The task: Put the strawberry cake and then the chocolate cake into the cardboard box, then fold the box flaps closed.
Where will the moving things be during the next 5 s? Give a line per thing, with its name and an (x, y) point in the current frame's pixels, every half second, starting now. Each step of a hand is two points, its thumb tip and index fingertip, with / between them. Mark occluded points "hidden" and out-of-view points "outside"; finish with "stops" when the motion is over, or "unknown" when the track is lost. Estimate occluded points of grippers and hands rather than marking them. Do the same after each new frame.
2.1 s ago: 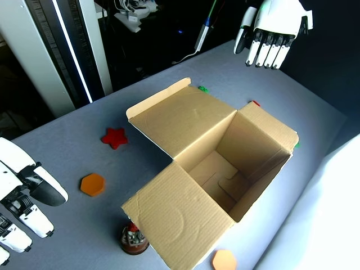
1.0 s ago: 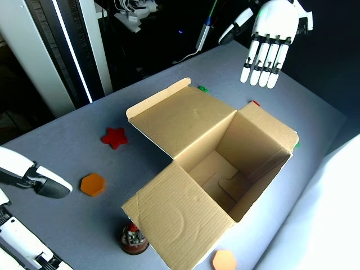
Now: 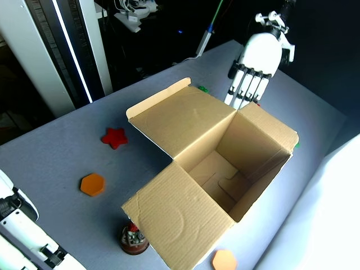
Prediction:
red and white strawberry cake: hidden hidden hidden hidden hidden hidden hidden hidden hidden (279, 89) (285, 80)
left robot hand: (37, 218)/(85, 269) (29, 219)/(99, 260) (31, 217)/(101, 256) (30, 218)/(99, 259) (31, 218)/(100, 258) (31, 218)/(100, 258) (33, 218)/(101, 256) (34, 218)/(101, 255) (33, 218)/(101, 255) (33, 218)/(100, 256) (29, 223)/(96, 262)
right robot hand: (230, 77)/(226, 105) (234, 92)/(233, 117) (240, 104)/(241, 125) (245, 110)/(248, 131) (248, 112)/(251, 132) (251, 115)/(254, 133) (253, 113)/(256, 131) (255, 109)/(259, 126) (261, 97)/(264, 114) (267, 86)/(269, 102) (272, 79)/(273, 97)

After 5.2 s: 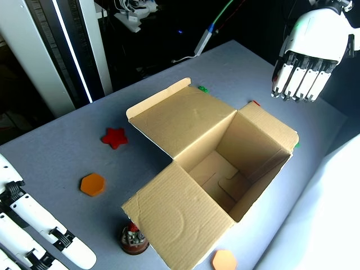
red and white strawberry cake: (287, 77) (273, 87) (259, 107) (250, 130) (232, 150) (212, 168) (199, 178) (195, 180) stops
left robot hand: (28, 225)/(94, 265) (28, 224)/(95, 264) (29, 223)/(96, 262) (29, 223)/(95, 263) (36, 214)/(95, 264) (49, 212)/(100, 267) (67, 213)/(101, 269) (96, 201)/(127, 266) (113, 209)/(147, 269) (120, 214)/(150, 262) (125, 217)/(148, 253)
right robot hand: (274, 77)/(274, 96) (261, 84)/(250, 104) (245, 101)/(229, 122) (235, 120)/(219, 144) (222, 132)/(206, 162) (227, 127)/(212, 174) (232, 103)/(238, 160) (242, 81)/(259, 131) (241, 73)/(258, 116) (234, 71)/(251, 112) (227, 70)/(244, 110)

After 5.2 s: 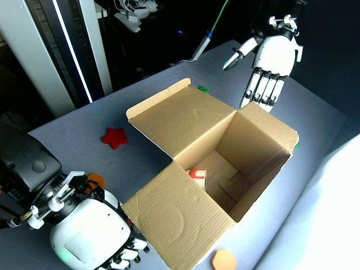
brown chocolate cake: (132, 233) (122, 229) (116, 246) (127, 238) hidden hidden hidden hidden hidden (220, 159) (220, 159)
left robot hand: (127, 218)/(147, 249) (116, 215)/(134, 254) (113, 234)/(129, 265) (146, 196)/(185, 237) (200, 152)/(244, 177) (211, 135)/(245, 149) (208, 133)/(249, 147) (208, 126)/(281, 149) (176, 154)/(244, 201) (107, 200)/(143, 269) (102, 207)/(130, 256)
right robot hand: (224, 69)/(241, 110) (226, 72)/(246, 110) (227, 77)/(251, 111) (227, 83)/(253, 112) (227, 87)/(254, 114) (227, 89)/(254, 115) (228, 89)/(256, 115) (229, 89)/(258, 116) (234, 88)/(266, 116) (236, 84)/(272, 115) (230, 83)/(264, 119)

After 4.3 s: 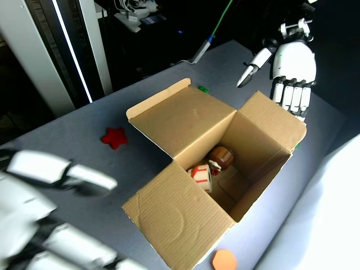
cardboard box with flaps: (212, 165) (212, 165) (212, 162) (213, 159) (213, 156) (213, 156) (213, 156) (213, 156) (213, 156) (213, 154) (216, 152)
left robot hand: (115, 187)/(157, 269) (96, 219)/(121, 269) (112, 188)/(145, 236) (129, 158)/(169, 202) (143, 133)/(189, 174) (148, 127)/(197, 166) (153, 122)/(204, 159) (138, 128)/(184, 178) (118, 137)/(156, 202) (106, 142)/(140, 216) (107, 141)/(141, 216)
right robot hand: (238, 87)/(274, 115) (233, 81)/(269, 115) (226, 86)/(256, 124) (218, 91)/(243, 133) (215, 95)/(235, 139) (229, 92)/(251, 133) (242, 89)/(266, 128) (230, 85)/(248, 120) (211, 81)/(222, 113) (192, 75)/(198, 104) (179, 66)/(187, 97)

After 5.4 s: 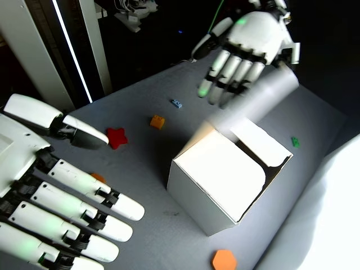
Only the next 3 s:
cardboard box with flaps: (231, 159) (230, 171) stops
left robot hand: (108, 142)/(143, 214) (110, 141)/(145, 212) (109, 143)/(144, 211) (109, 142)/(141, 208) (107, 145)/(125, 197) (105, 149)/(109, 186) (103, 152)/(96, 177)
right robot hand: (193, 59)/(201, 96) (209, 89)/(221, 137) (211, 101)/(225, 151) (218, 91)/(232, 136) (216, 73)/(228, 106) (214, 56)/(224, 76) (213, 43)/(220, 52)

